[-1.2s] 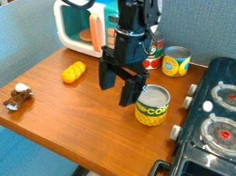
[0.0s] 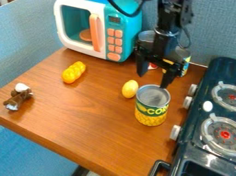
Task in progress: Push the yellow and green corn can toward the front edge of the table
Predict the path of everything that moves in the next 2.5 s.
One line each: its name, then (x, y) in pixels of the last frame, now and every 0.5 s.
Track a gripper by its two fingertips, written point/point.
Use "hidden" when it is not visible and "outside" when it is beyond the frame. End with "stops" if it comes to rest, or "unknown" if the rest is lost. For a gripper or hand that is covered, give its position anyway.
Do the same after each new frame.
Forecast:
yellow and green corn can: (152, 105) (152, 105) (147, 109) (135, 120) (127, 131) (125, 137)
black robot gripper: (141, 76)/(163, 88) (146, 78)/(169, 89) (143, 88)/(166, 98) (130, 106)/(153, 117) (122, 109)/(148, 121) (119, 112)/(146, 124)

